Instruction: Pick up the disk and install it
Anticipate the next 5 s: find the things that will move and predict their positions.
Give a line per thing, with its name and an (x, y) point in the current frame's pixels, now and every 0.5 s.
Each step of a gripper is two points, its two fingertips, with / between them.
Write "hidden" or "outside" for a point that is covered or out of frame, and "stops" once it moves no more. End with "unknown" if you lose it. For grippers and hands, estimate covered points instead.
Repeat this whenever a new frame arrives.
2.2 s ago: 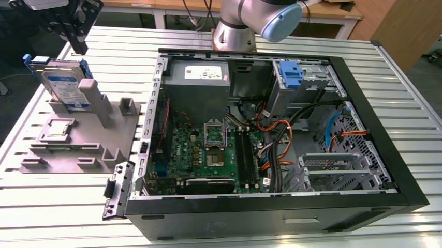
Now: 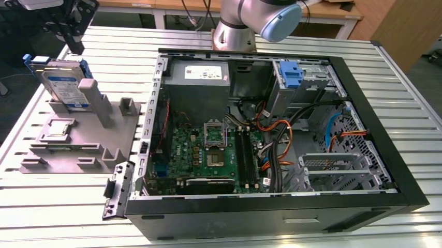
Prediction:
gripper: (79, 52)/(79, 52) (78, 52)/(78, 52) (78, 52)/(77, 52) (76, 52)/(76, 52) (71, 51)/(71, 51) (67, 50)/(67, 50) (63, 49)/(63, 49) (57, 48)/(56, 48) (51, 47)/(51, 47) (44, 46)/(44, 46) (37, 45)/(37, 45)

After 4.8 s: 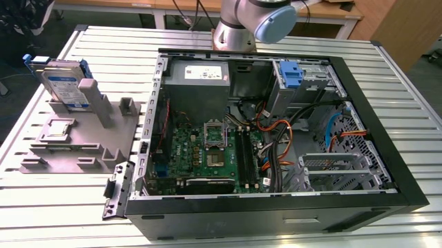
gripper: (40, 45)/(40, 45) (34, 45)/(34, 45) (30, 45)/(30, 45) stops

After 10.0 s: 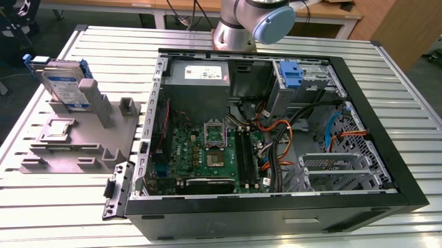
gripper: (26, 45)/(26, 45) (26, 45)/(26, 45) (26, 45)/(26, 45) (26, 45)/(26, 46) (26, 46)/(25, 46) (25, 46)/(25, 46) (27, 47)/(27, 47) (30, 47)/(30, 47) (31, 48)/(30, 48) (35, 46)/(26, 51) (39, 44)/(23, 55)

